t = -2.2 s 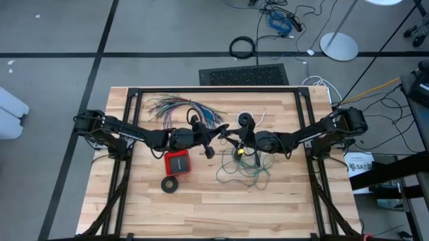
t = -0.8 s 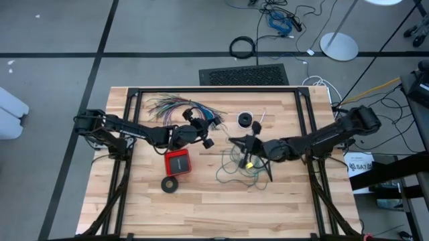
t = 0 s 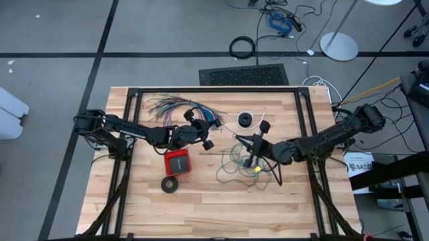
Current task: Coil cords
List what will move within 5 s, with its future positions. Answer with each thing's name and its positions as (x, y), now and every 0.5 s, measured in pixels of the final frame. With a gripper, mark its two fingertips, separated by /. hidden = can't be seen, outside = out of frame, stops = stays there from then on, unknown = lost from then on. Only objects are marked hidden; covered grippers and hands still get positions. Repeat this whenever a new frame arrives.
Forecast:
black tape roll: (215, 124) (216, 125) (216, 125) (216, 123) (215, 120) (205, 118) (194, 120) (195, 120) (192, 117) stops
robot's left gripper: (214, 121)/(214, 121) (214, 123)/(214, 123) (214, 123)/(214, 123) (216, 121)/(216, 121) (216, 117)/(216, 118) (202, 116)/(202, 116) (192, 119)/(192, 120) (192, 122)/(192, 122) (186, 120)/(188, 121) (183, 116)/(186, 118) (185, 116)/(188, 121)
robot's right gripper: (236, 136)/(236, 136) (236, 135)/(236, 135) (242, 129)/(242, 129) (241, 125)/(241, 125) (235, 128)/(235, 128) (233, 129)/(234, 126) (232, 129)/(236, 124) (236, 132)/(239, 126) stops

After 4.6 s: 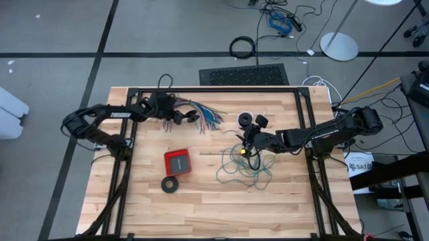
robot's left gripper: (183, 115)/(186, 117) (185, 118)/(188, 123) (182, 113)/(190, 124) (187, 113)/(196, 125) (193, 120)/(195, 123) (196, 120)/(196, 121) (193, 123)/(193, 124) (190, 121)/(193, 122) (190, 120)/(193, 122) (203, 128)/(205, 137) (209, 147)/(212, 157)
robot's right gripper: (237, 134)/(240, 129) (238, 133)/(241, 128) (237, 133)/(240, 127) (237, 133)/(240, 128) (237, 133)/(240, 128) (238, 133)/(240, 128) (238, 133)/(240, 128) (238, 133)/(241, 128) (240, 133)/(243, 128) (246, 129)/(248, 124) (244, 125)/(246, 120)

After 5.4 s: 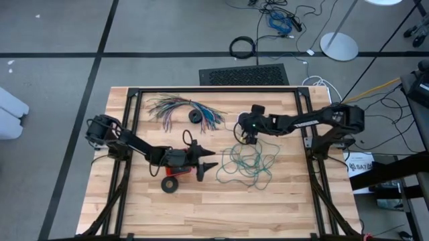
robot's right gripper: (245, 125)/(245, 121) (245, 122)/(246, 118) (247, 119)/(248, 117) (244, 120)/(244, 120) (245, 122)/(245, 122) (245, 122)/(247, 116) (242, 117)/(244, 111) stops

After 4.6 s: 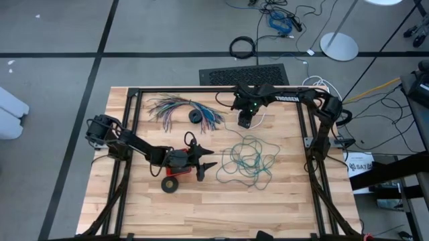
white cord: (249, 119) (249, 119) (249, 119) (249, 119) (248, 119) (248, 119) (248, 119) (248, 119) (248, 119) (245, 120) (239, 122)
robot's left gripper: (214, 152)/(217, 163) (214, 152)/(217, 162) (214, 152)/(217, 162) (214, 152)/(217, 162) (214, 151)/(217, 162) (214, 151)/(217, 162) (214, 151)/(217, 162) (214, 151)/(217, 162) (213, 151)/(217, 161) (212, 137)/(217, 148) (221, 121)/(228, 132)
robot's right gripper: (242, 121)/(244, 115) (242, 120)/(246, 115) (242, 119)/(245, 114) (243, 121)/(245, 117) (240, 121)/(243, 117) (240, 121)/(242, 117) (240, 121)/(242, 117) (240, 122)/(242, 118) (241, 121)/(242, 118) (237, 117)/(238, 114) (236, 128)/(237, 124)

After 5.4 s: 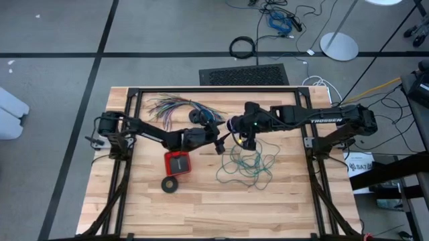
white cord: (237, 125) (237, 125) (238, 125) (240, 130) (247, 146) (251, 147) stops
black tape roll: (233, 125) (232, 125) (232, 125) (238, 134) (255, 169) stops
robot's left gripper: (226, 121)/(231, 132) (232, 123)/(238, 133) (238, 118)/(243, 128) (238, 115)/(242, 122) (239, 118)/(242, 124) (247, 153)/(247, 159) (251, 166)/(248, 172) stops
robot's right gripper: (236, 131)/(236, 127) (235, 131)/(235, 127) (235, 131)/(235, 127) (235, 130)/(235, 126) (242, 122)/(242, 122) (265, 149)/(265, 146) (262, 167)/(262, 164) (263, 171)/(264, 168) (259, 170)/(261, 167) (254, 171)/(255, 169) (261, 176)/(262, 173)

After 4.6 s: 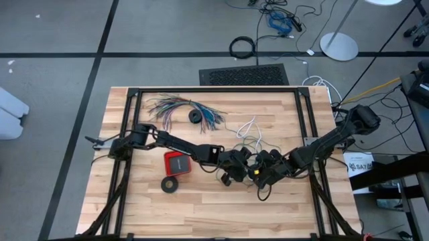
black tape roll: (255, 172) (255, 172) (254, 172) (253, 172) (252, 171) (252, 167) (250, 164) (249, 163) (247, 160) (232, 145) (214, 127)
robot's left gripper: (251, 168)/(247, 172) (251, 168)/(247, 173) (250, 169)/(247, 173) (248, 172)/(244, 176) (249, 171)/(245, 175) (246, 168)/(246, 169) (242, 163)/(242, 163) (242, 164)/(242, 164) (240, 161)/(240, 161) (231, 141)/(229, 144) (222, 128)/(222, 132)
robot's right gripper: (254, 171)/(256, 169) (264, 175)/(265, 172) (260, 173)/(263, 170) (254, 171)/(256, 168) (252, 168)/(254, 166) (251, 169)/(253, 166) (257, 166)/(259, 162) (249, 162)/(252, 159) (250, 156)/(250, 156) (248, 149)/(248, 149) (251, 145)/(251, 145)

